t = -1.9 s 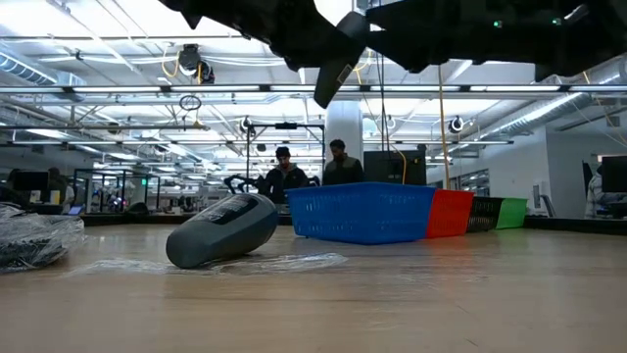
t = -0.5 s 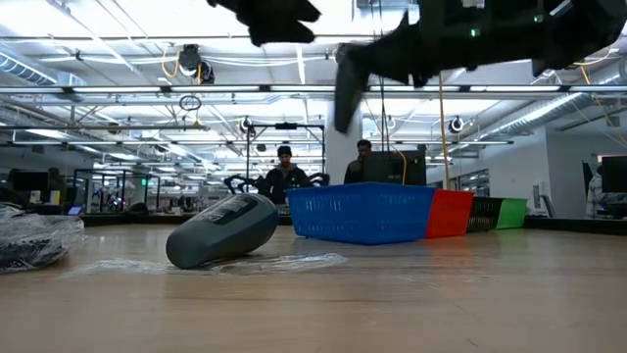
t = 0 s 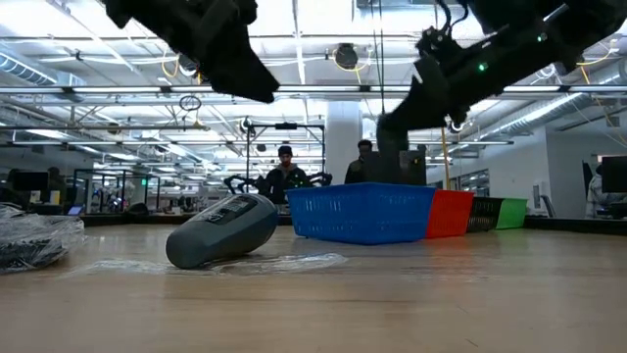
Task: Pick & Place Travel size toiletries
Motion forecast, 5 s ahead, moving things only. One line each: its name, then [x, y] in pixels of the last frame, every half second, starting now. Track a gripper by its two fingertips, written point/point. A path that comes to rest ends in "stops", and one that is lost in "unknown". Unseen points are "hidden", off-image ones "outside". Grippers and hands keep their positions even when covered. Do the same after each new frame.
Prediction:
slim gray toiletry bottle: [392, 152] [409, 181] hidden hidden hidden hidden hidden hidden hidden hidden hidden
gray toiletry bottle with label: [223, 230] [223, 230] [223, 230] [223, 230] [194, 230] [146, 228] [98, 227] [76, 226] [73, 227] [124, 205] [263, 62]
dark oval item in clear plastic: [31, 231] [31, 231] [31, 231] [31, 231] hidden hidden hidden hidden hidden [8, 232] [8, 232]
dark textured item in loose plastic: [18, 242] [18, 242] [18, 242] [18, 242] hidden hidden hidden hidden hidden [2, 237] [2, 237]
clear plastic film strip: [208, 265] [208, 265] [208, 265] [208, 265] [202, 264] [194, 264] [185, 263] [180, 260] [180, 258] [191, 267] [191, 269]
robot's left gripper: [276, 97]/[280, 86] [260, 128]/[267, 122] [258, 129]/[266, 122] [251, 137]/[251, 117] [238, 173]/[247, 163] [198, 230]/[228, 242] [196, 162]/[190, 162] [125, 169]/[58, 172] [94, 251]/[3, 293] [123, 238]/[71, 262] [297, 63]/[279, 57]
robot's right gripper: [391, 122]/[399, 125] [407, 147]/[416, 149] [403, 146]/[418, 149] [380, 94]/[384, 113] [380, 95]/[384, 113] [383, 90]/[385, 109] [383, 89]/[384, 109] [383, 89]/[384, 109] [383, 89]/[384, 109] [384, 91]/[386, 112] [395, 65]/[384, 87]

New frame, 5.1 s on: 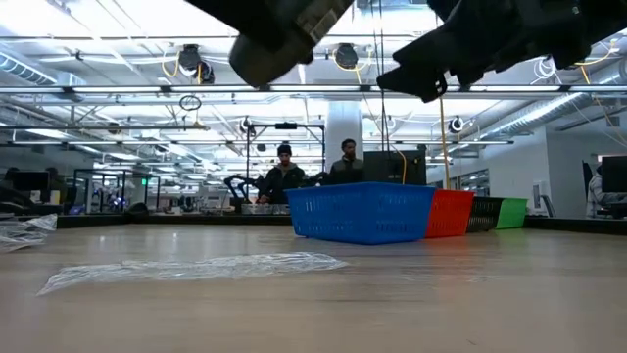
gray toiletry bottle with label: [294, 27] [320, 37] [331, 42] [331, 44] [331, 46] [347, 58] [373, 76] [400, 94] [416, 139] [451, 186] hidden
robot's left gripper: [309, 59]/[290, 50] [340, 80]/[325, 64] [354, 61]/[339, 44] [356, 60]/[340, 41] [358, 64]/[346, 38] [341, 47]/[338, 13] [321, 40]/[319, 13] [267, 17]/outside [195, 55]/[199, 37] [194, 71]/[198, 54] [196, 73]/[198, 55]
robot's right gripper: [396, 60]/[384, 82] [395, 24]/[374, 45] [379, 23]/[365, 41] [348, 17]/[339, 32] [347, 25]/[341, 32] [343, 28]/[340, 37] [359, 68]/[358, 72] [396, 84]/[400, 89] [422, 143]/[428, 146] [418, 150]/[431, 154] [404, 108]/[410, 124]

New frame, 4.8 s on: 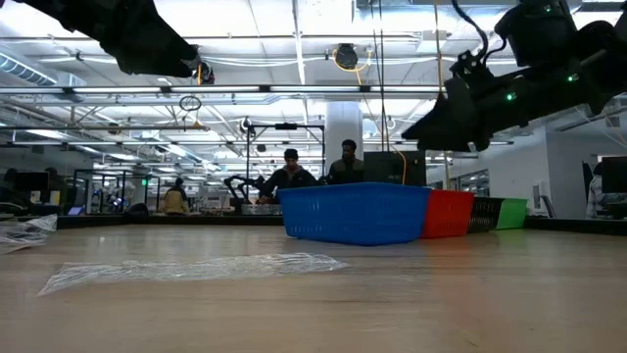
dark strapped item in clear plastic: hidden hidden hidden hidden [44, 231] [91, 230] [131, 221] [178, 187] [245, 139] [313, 107] [351, 133]
dark oval item in clear plastic: [8, 232] [8, 232] [8, 232] [8, 232] [72, 231] [139, 230] [174, 232] stops
dark textured item in loose plastic: [2, 237] [2, 237] [2, 237] [2, 237] [32, 239] [91, 238] [138, 238] [150, 240] stops
robot's left gripper: [196, 73]/[200, 57] [177, 88]/[172, 67] outside outside outside [100, 242]/[97, 255] [113, 245]/[112, 246] [162, 164]/[162, 164] [251, 115]/[251, 115] [306, 102]/[305, 102] [341, 117]/[341, 117]
robot's right gripper: [411, 134]/[425, 143] [404, 98]/[407, 116] [406, 86]/[406, 105] stops

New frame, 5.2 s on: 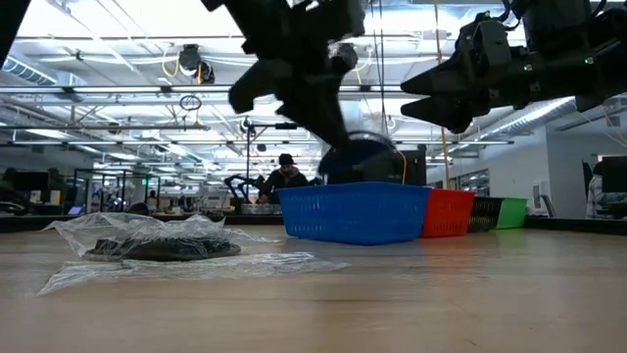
dark strapped item in clear plastic: [357, 156] [336, 182] hidden hidden hidden hidden hidden hidden hidden hidden hidden
dark oval item in clear plastic: [178, 233] [178, 233] [178, 233] [178, 233] [178, 233] [178, 233] [181, 234] [185, 233] [194, 174] [256, 53] [294, 81]
blue plastic basket: [354, 213] [339, 213] stops
robot's left gripper: [344, 144]/[344, 144] [329, 177]/[327, 179] [329, 146]/[320, 161] [215, 132]/[222, 137] [148, 201]/[157, 208] [166, 206]/[182, 213] [170, 225]/[193, 234] [173, 238]/[178, 241] [195, 187]/[195, 187] [262, 29]/[262, 29] [313, 49]/[313, 49]
robot's right gripper: [406, 87]/[406, 107] [407, 89]/[407, 109] [407, 89]/[407, 109] [408, 93]/[408, 112] [407, 91]/[408, 111] [408, 91]/[408, 111] [407, 91]/[408, 111] [408, 91]/[408, 111] [407, 91]/[408, 111] [407, 82]/[406, 104] [410, 58]/[406, 84]

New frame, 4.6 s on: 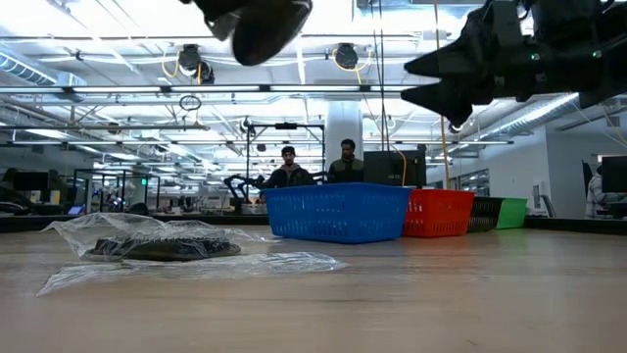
dark oval item in clear plastic: [271, 26] [299, 95] [327, 164] hidden hidden hidden hidden hidden hidden hidden hidden
dark textured item in loose plastic: [153, 240] [153, 240] [153, 240] [153, 240] [153, 240] [153, 240] [155, 241] [159, 241] [163, 238] [175, 232] [233, 128]
robot's left gripper: [270, 18]/[270, 18] [324, 73]/[324, 73] [337, 162]/[337, 162] [326, 169]/[330, 167] [257, 101]/[258, 90] [182, 129]/[176, 120] [177, 224]/[169, 227] [173, 233]/[165, 237] [175, 244]/[176, 260] [173, 240]/[172, 242] [230, 116]/[230, 116]
robot's right gripper: [408, 71]/[406, 95] [410, 58]/[406, 84] [410, 59]/[406, 84] [411, 66]/[407, 90] [411, 69]/[407, 91] stops

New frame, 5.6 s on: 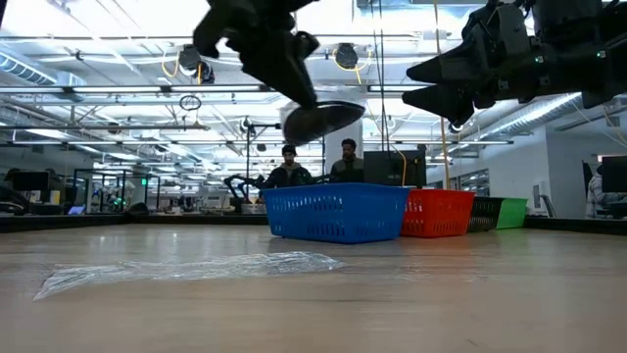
dark textured item in loose plastic: [323, 115] [326, 155] [328, 187] stops
robot's left gripper: [311, 106]/[311, 106] [330, 159]/[329, 159] [326, 185]/[323, 186] [326, 184]/[320, 188] [326, 155]/[315, 170] outside outside [135, 20]/outside [134, 52]/[99, 28] [132, 72]/[98, 51] [139, 89]/[109, 71]
robot's right gripper: [411, 74]/[408, 96] [411, 78]/[408, 99] [411, 79]/[408, 99] [412, 80]/[408, 100] [412, 80]/[408, 101] [412, 79]/[408, 100] [446, 51]/[439, 78] [501, 16]/[476, 52] [514, 40]/[487, 71] [509, 91]/[487, 112] [508, 95]/[487, 115]

